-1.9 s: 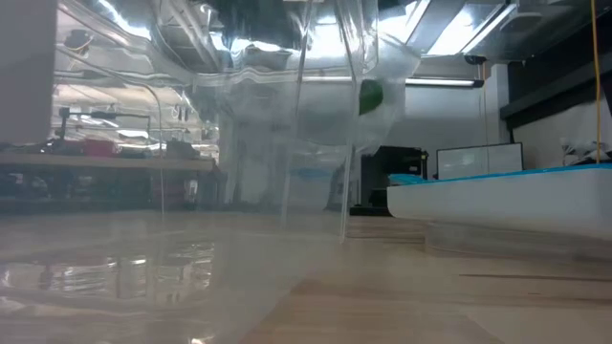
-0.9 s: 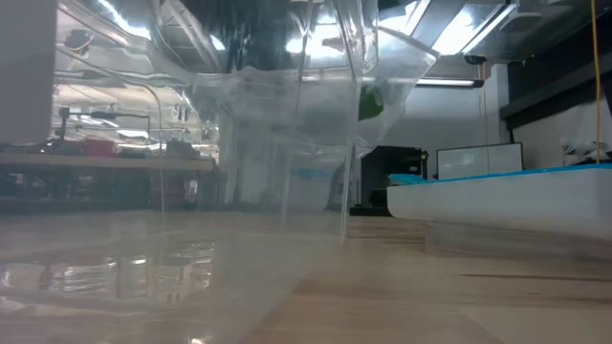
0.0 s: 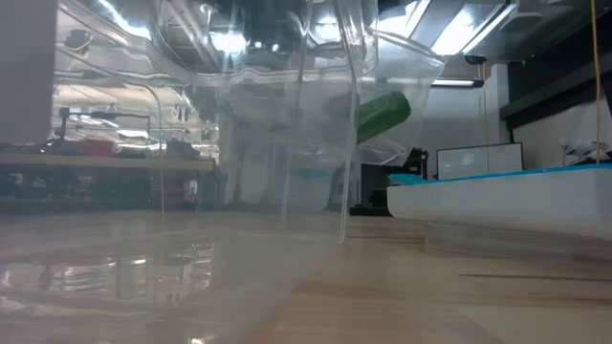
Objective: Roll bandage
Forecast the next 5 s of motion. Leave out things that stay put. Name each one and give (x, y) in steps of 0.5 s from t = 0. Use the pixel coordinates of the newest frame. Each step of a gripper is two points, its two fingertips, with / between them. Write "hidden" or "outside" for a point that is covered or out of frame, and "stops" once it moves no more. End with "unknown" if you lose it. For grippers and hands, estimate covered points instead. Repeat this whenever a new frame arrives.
clear zip bag: (344, 99) (343, 103) (341, 106) (339, 108) (343, 112) (355, 110) (361, 108) (359, 105) (356, 105) (350, 101) (342, 96)
green bandage roll: (365, 122) (359, 124) (353, 126) (351, 126) (356, 130) (379, 134) (387, 133) (386, 130) (382, 130) (374, 125) (360, 117)
robot's left gripper: (336, 57)/(342, 53) (341, 50)/(341, 50) (341, 47)/(341, 47) (341, 43)/(341, 43) (337, 48)/(337, 48) (334, 52)/(340, 47) (341, 38)/(344, 35) (344, 35)/(345, 34) (342, 39)/(344, 38) (337, 49)/(345, 42) (346, 39)/(348, 37)
robot's right gripper: (338, 28)/(337, 29) (338, 24)/(337, 25) (347, 32)/(346, 33) (350, 39)/(349, 40) (354, 42)/(353, 43) (354, 42)/(353, 43) (354, 42)/(353, 43) (350, 36)/(349, 37) (348, 35)/(347, 36) (344, 29)/(343, 30) (337, 15)/(336, 17)

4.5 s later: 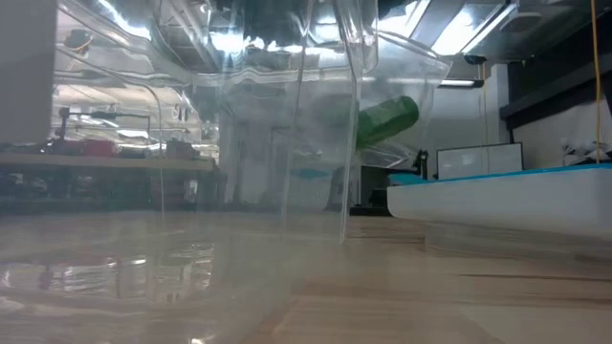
clear zip bag: (350, 101) (342, 96) (342, 96) (320, 87) (287, 66) (264, 86) (252, 97) (249, 104) (245, 110) (247, 115) (254, 118)
green bandage roll: (374, 125) (360, 117) (360, 116) (328, 110) (270, 92) (250, 110) (237, 120) (230, 125) (222, 130) (223, 134) (234, 137)
robot's left gripper: (337, 49)/(345, 42) (346, 39)/(348, 37) (348, 32)/(348, 32) (334, 37)/(334, 37) (311, 5)/(311, 5) (277, 37)/(277, 37) (272, 39)/(272, 39) (258, 56)/(258, 56) (260, 54)/(260, 54) stops
robot's right gripper: (344, 29)/(343, 30) (337, 15)/(336, 17) (339, 18)/(337, 20) (342, 34)/(340, 40) (358, 62)/(354, 66) (333, 54)/(331, 59) (296, 33)/(294, 40) (277, 9)/(274, 18) (260, 16)/(260, 26) (261, 21)/(260, 31) (262, 31)/(262, 32)

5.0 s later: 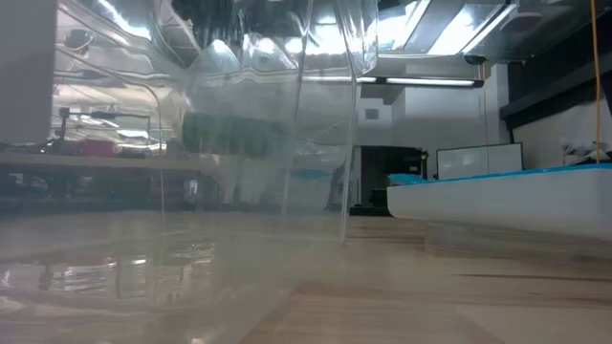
clear zip bag: (254, 118) (249, 115) (249, 116) (249, 118) (249, 118) (249, 118) (249, 118) (249, 122) (249, 126) stops
green bandage roll: (234, 137) (207, 129) (208, 131) (209, 133) (208, 135) (208, 135) (208, 135) (210, 140) (213, 147) stops
robot's left gripper: (262, 53)/(262, 53) (262, 53)/(262, 53) (262, 53)/(262, 53) (262, 52)/(262, 52) (260, 54)/(260, 54) (260, 54)/(260, 54) (260, 54)/(260, 54) (261, 54)/(261, 54) (262, 54)/(262, 54) (263, 59)/(263, 57) (273, 88)/(274, 83)
robot's right gripper: (262, 31)/(262, 32) (271, 44)/(271, 44) (274, 50)/(274, 50) (274, 47)/(273, 52) (274, 44)/(272, 53) (265, 29)/(264, 40) (267, 35)/(266, 40) (275, 50)/(275, 51) stops

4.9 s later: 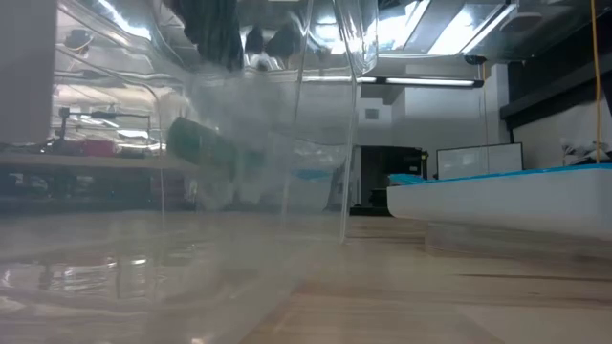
clear zip bag: (250, 131) (251, 132) (257, 136) (257, 139) (258, 140) (255, 137) (251, 131) (250, 123) (250, 115) (266, 101) (306, 96)
green bandage roll: (215, 150) (217, 152) (236, 157) (239, 161) (241, 161) (229, 156) (218, 148) (222, 142) (225, 135) (247, 121) (298, 116)
robot's left gripper: (267, 85)/(269, 79) (277, 86)/(277, 86) (280, 81)/(280, 81) (278, 83)/(278, 83) (280, 82)/(280, 82) (282, 79)/(282, 79) (282, 78)/(282, 78) (280, 69)/(280, 69) (282, 65)/(282, 65) (283, 54)/(283, 54) (325, 70)/(325, 70)
robot's right gripper: (273, 51)/(273, 52) (274, 52)/(274, 53) (278, 55)/(277, 60) (278, 56)/(277, 58) (275, 52)/(275, 56) (278, 57)/(278, 58) (291, 72)/(290, 72) (293, 78)/(293, 79) (323, 46)/(322, 49) (425, 1)/(423, 4) (473, 58)/(470, 61)

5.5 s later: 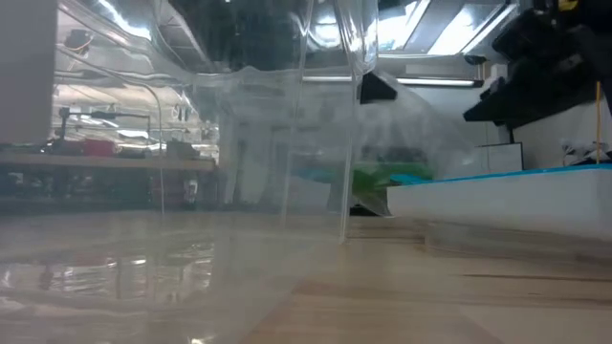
clear zip bag: (374, 148) (379, 150) (383, 152) (386, 154) (383, 157) (380, 160) (380, 160) (375, 161) (369, 162) stops
green bandage roll: (381, 180) (388, 185) (395, 190) (400, 194) (398, 196) (393, 201) (393, 201) (391, 201) (388, 199) stops
robot's left gripper: (395, 99)/(395, 99) (406, 107)/(406, 107) (413, 101)/(413, 100) (413, 102)/(413, 102) (411, 105)/(411, 105) (406, 114)/(406, 114) stops
robot's right gripper: (466, 115)/(464, 117) (438, 75)/(435, 80) (424, 71)/(417, 86) (402, 80)/(396, 94) (405, 85)/(398, 97) (406, 92)/(402, 99) (406, 92)/(402, 98) (406, 100)/(406, 101) (413, 116)/(413, 117) (412, 109)/(408, 116) (408, 91)/(401, 102)

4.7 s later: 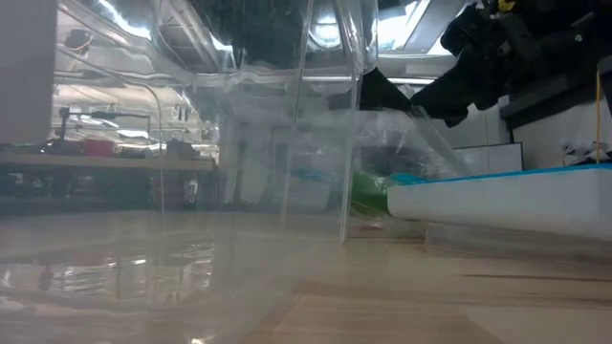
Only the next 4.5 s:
robot's right gripper: (412, 102)/(405, 112) (403, 85)/(398, 95) (402, 87)/(400, 92) (407, 86)/(406, 87) (408, 89)/(407, 90) (413, 102)/(412, 102) (408, 93)/(404, 99) (415, 91)/(407, 103) (414, 100)/(411, 104) (408, 87)/(406, 91)

